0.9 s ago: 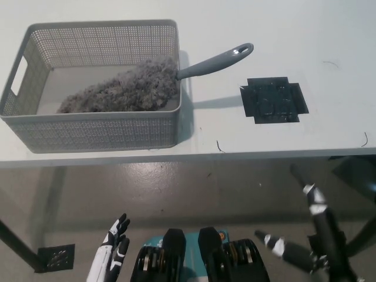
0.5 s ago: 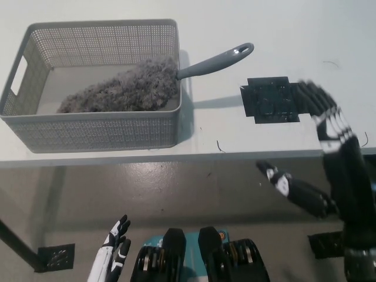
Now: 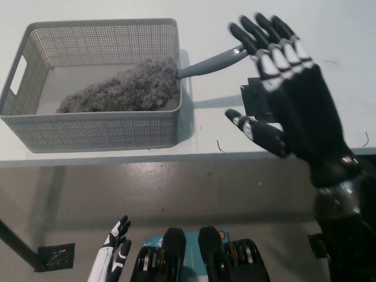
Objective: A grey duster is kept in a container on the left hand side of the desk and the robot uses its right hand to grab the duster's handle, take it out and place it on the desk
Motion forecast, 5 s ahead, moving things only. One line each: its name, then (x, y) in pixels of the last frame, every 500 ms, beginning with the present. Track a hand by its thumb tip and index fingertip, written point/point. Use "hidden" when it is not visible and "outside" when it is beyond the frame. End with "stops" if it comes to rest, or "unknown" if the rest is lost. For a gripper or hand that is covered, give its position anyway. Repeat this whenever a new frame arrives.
grey fluffy duster: (143, 88) (143, 88) (143, 88) (132, 75) (139, 55) (152, 32) (222, 0) (271, 2) (322, 10) (349, 19) (302, 32)
left robot hand: (129, 240)/(126, 216) (130, 242)/(128, 215) (136, 244)/(133, 214) (137, 244)/(134, 214) (138, 241)/(136, 211) (139, 240)/(137, 209) (140, 240)/(137, 210) (141, 238)/(138, 207) (140, 239)/(136, 207) stops
right robot hand: (226, 112)/(230, 25) (201, 100)/(170, 27) (205, 89)/(174, 23) (217, 92)/(201, 54) (229, 90)/(223, 70) (225, 86)/(227, 64) (239, 70)/(236, 60) (277, 23)/(273, 12) (335, 76)/(331, 61) outside (363, 73)/(361, 54)

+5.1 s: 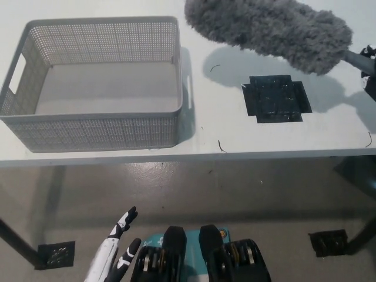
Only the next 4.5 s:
grey fluffy duster: (289, 35) (277, 68) (280, 79) (280, 81) (278, 98) stops
left robot hand: (139, 239)/(135, 207) (139, 239)/(135, 207) (139, 239)/(135, 207) (139, 239)/(135, 207) (139, 239)/(135, 209) (139, 241)/(135, 211) (139, 243)/(135, 214) (140, 246)/(135, 218) (140, 247)/(136, 219) (144, 242)/(140, 214)
right robot hand: (363, 73)/(361, 54) (355, 84)/(345, 55) (354, 93)/(352, 49) (350, 101)/(355, 56) (335, 122)/(346, 70) (331, 99)/(347, 46) (257, 160)/(273, 92) (165, 241)/(180, 155) (185, 234)/(214, 156) (210, 259)/(234, 202)

